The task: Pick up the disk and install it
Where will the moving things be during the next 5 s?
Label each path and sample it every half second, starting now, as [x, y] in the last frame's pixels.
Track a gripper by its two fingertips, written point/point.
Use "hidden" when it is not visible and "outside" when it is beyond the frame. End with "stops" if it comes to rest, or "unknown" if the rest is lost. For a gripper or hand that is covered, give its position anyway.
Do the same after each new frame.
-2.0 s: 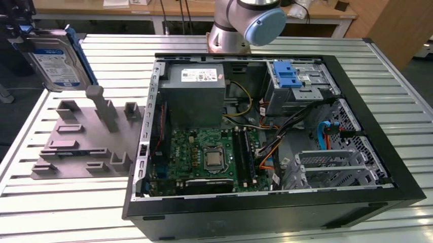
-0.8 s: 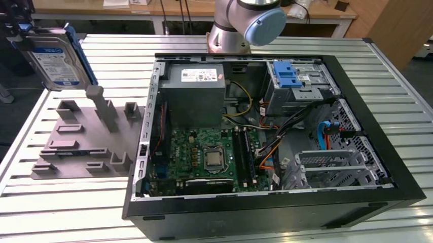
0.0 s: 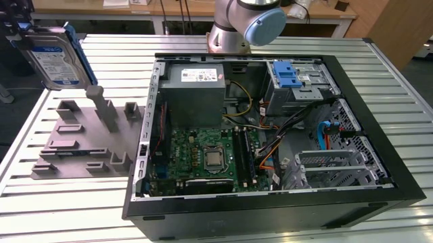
gripper: [30, 42]/[23, 50] [29, 41]/[23, 49] [29, 41]/[23, 49] [29, 40]/[22, 48] [28, 39]/[21, 47] [27, 38]/[20, 46] [26, 37]/[20, 45] stops

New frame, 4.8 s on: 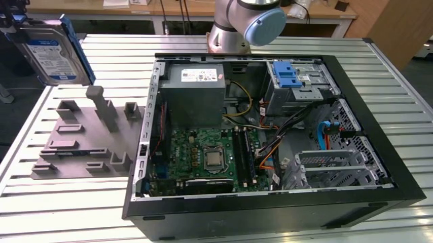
hard disk in blue caddy: [52, 52] [52, 51] [51, 50] [51, 50] [50, 49] [50, 49] [49, 47] [48, 46] [47, 44] [46, 42] [45, 40]
gripper: [25, 35]/[18, 43] [25, 34]/[18, 42] [24, 34]/[18, 42] [24, 33]/[17, 41] [24, 33]/[17, 41] [23, 32]/[16, 40] [23, 31]/[16, 39] [21, 29]/[14, 37] [19, 26]/[12, 34] [18, 24]/[11, 32] [17, 22]/[9, 30]

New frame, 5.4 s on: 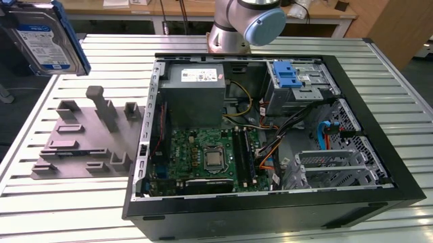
hard disk in blue caddy: [45, 39] [44, 37] [43, 36] [42, 33] [41, 32] [39, 29] [38, 26] [36, 23] stops
gripper: [16, 20]/[8, 28] [14, 18]/[7, 26] [13, 16]/[5, 24] [12, 15]/[4, 23] [11, 13]/[3, 20] [9, 9]/[1, 17] [7, 6]/outside [5, 3]/outside outside stops

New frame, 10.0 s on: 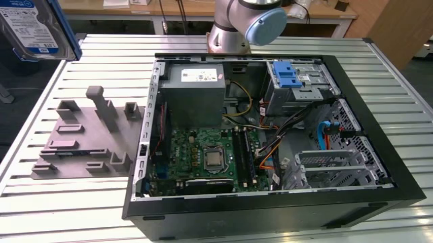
hard disk in blue caddy: [30, 18] [31, 18] [31, 18] [32, 18] [33, 18] [34, 18] [35, 18] [36, 18] stops

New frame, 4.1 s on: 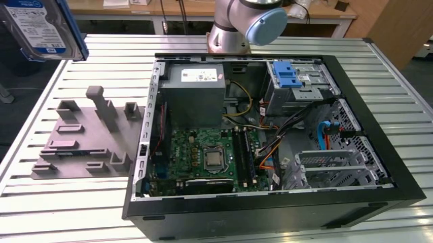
hard disk in blue caddy: [37, 18] [38, 18] [39, 18] [40, 18] [41, 18] [42, 18] [43, 18] [44, 18] stops
gripper: outside outside outside outside outside outside/[0, 3] outside/[2, 3] outside/[3, 3] stops

